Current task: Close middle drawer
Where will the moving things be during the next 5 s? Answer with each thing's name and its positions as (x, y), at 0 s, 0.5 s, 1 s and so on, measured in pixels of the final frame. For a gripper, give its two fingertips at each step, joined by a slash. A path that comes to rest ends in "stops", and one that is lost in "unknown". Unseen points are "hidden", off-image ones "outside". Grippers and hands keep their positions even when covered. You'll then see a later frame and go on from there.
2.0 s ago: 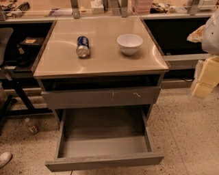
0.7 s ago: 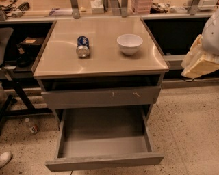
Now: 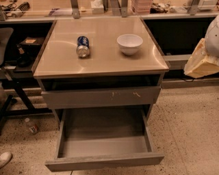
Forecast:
robot gripper: (184, 68)/(185, 73) (192, 97)/(193, 102) (194, 117)/(194, 121) (192, 132)/(192, 136) (183, 154)/(184, 158) (176, 172)/(177, 174) outside outside outside outside outside

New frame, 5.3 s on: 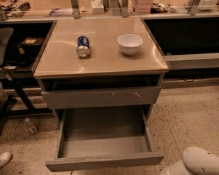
gray wooden drawer: (104, 135) (104, 135) (104, 135) (104, 135) (104, 135) (104, 134) (104, 132) (103, 127) (103, 122) (103, 119) (103, 117)
robot gripper: outside (145, 174)/(146, 174) (142, 172)/(143, 173) (137, 167)/(138, 169) (135, 165)/(136, 168) (134, 164)/(135, 166) (133, 160)/(134, 163) (130, 154)/(131, 157) (127, 149)/(128, 151) (125, 144)/(126, 147) (126, 139)/(126, 143)

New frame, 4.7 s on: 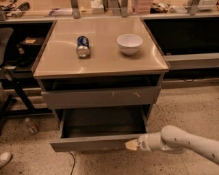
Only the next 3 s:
gray wooden drawer: (103, 119) (103, 116) (103, 112) (102, 108) (102, 105) (102, 104) (102, 102)
robot gripper: (126, 143)/(126, 146) (125, 137)/(126, 140) (124, 131)/(125, 134) (122, 127)/(122, 129) (121, 125)/(122, 128) stops

